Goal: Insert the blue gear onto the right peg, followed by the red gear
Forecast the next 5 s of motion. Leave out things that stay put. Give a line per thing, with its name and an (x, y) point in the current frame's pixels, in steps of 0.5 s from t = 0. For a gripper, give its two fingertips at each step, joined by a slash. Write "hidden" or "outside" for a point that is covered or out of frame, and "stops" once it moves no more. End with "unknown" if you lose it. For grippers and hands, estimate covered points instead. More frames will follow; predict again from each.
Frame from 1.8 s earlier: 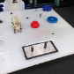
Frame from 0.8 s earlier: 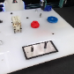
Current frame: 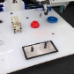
blue gear: (52, 20) (52, 20) (52, 20) (53, 20) (54, 19) (55, 16) (55, 15) (55, 15) (54, 17) (52, 22) (49, 30)
gripper: (41, 16)/(56, 16) (39, 24)/(53, 23) (40, 25)/(55, 24) (41, 25)/(55, 24) (43, 25)/(53, 24) (44, 20)/(55, 20) (42, 18)/(55, 17) (41, 18)/(55, 17) (38, 18)/(53, 18) (35, 22)/(52, 21) (29, 32)/(48, 31)

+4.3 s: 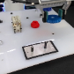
blue gear: (54, 19) (51, 27) (48, 34) (46, 38) (45, 40) (46, 39) (46, 40) (46, 41) (46, 42) (47, 42) (47, 41)
gripper: (36, 20)/(53, 19) (32, 28)/(50, 27) (26, 38)/(44, 37) (25, 42)/(43, 41) (24, 45)/(41, 44) (25, 44)/(42, 42) (24, 45)/(42, 44) (24, 46)/(42, 45) (24, 48)/(42, 47) (25, 46)/(43, 45) (26, 43)/(44, 41)

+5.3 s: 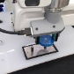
blue gear: (47, 40) (46, 43) (46, 45) (46, 46) (46, 47) stops
gripper: (25, 45)/(43, 44) (25, 48)/(43, 46) (25, 51)/(42, 50) (25, 54)/(41, 53) (26, 53)/(42, 51) (23, 43)/(48, 41) (23, 31)/(46, 30) (19, 25)/(40, 24) (17, 23)/(37, 22) (16, 27)/(34, 25) (16, 29)/(34, 28)

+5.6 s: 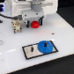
red gear: (35, 25) (35, 24) (37, 21) (38, 20) (40, 20) (41, 25) (43, 32) (43, 37) (44, 38) (44, 38) (44, 40)
gripper: (17, 29)/(33, 28) (21, 28)/(30, 27) (23, 24)/(32, 23) (23, 23)/(33, 22) (24, 23)/(35, 22) (25, 27)/(36, 26) (25, 36)/(37, 35) (25, 41)/(37, 40) (25, 43)/(37, 43) (25, 42)/(37, 41) (25, 45)/(37, 44)

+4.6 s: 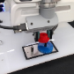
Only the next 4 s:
red gear: (44, 38) (44, 40) (45, 40) (46, 40) (46, 40) (46, 40) (47, 40) (47, 42) (47, 42)
gripper: (25, 42)/(37, 41) (25, 45)/(37, 44) (27, 46)/(39, 45) (28, 47)/(40, 46) (27, 43)/(40, 42) (27, 46)/(39, 44) (28, 44)/(41, 43) (28, 47)/(40, 46) (28, 47)/(40, 46)

